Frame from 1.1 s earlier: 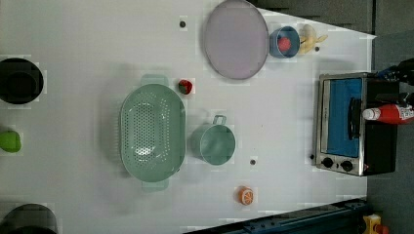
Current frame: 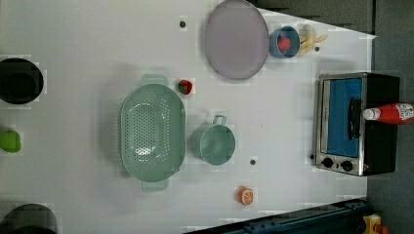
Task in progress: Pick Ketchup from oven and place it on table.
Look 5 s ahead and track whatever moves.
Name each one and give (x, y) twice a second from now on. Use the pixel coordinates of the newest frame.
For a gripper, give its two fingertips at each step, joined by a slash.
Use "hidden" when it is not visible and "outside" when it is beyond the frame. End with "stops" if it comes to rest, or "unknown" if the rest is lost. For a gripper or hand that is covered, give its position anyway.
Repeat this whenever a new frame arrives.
red ketchup bottle: (392, 114) (392, 114) (392, 114) (392, 114) (391, 116) (391, 116) (397, 110) (396, 98) (365, 97) (333, 97) (290, 122)
black robot gripper: outside outside outside (399, 102)/(397, 128) (397, 107)/(392, 128) (397, 107)/(391, 128) (398, 107)/(392, 127) outside outside (323, 81)/(344, 103) (283, 109)/(301, 126)

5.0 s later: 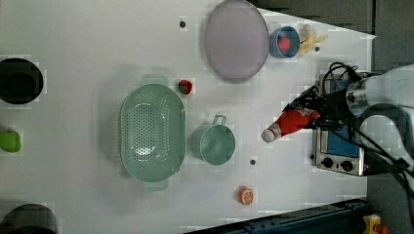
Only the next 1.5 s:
red ketchup bottle: (292, 123) (275, 117) (272, 119) (268, 122)
black robot gripper: (285, 109)/(302, 126) (270, 106)/(286, 122) (284, 103)/(300, 123) (296, 100)/(313, 123)

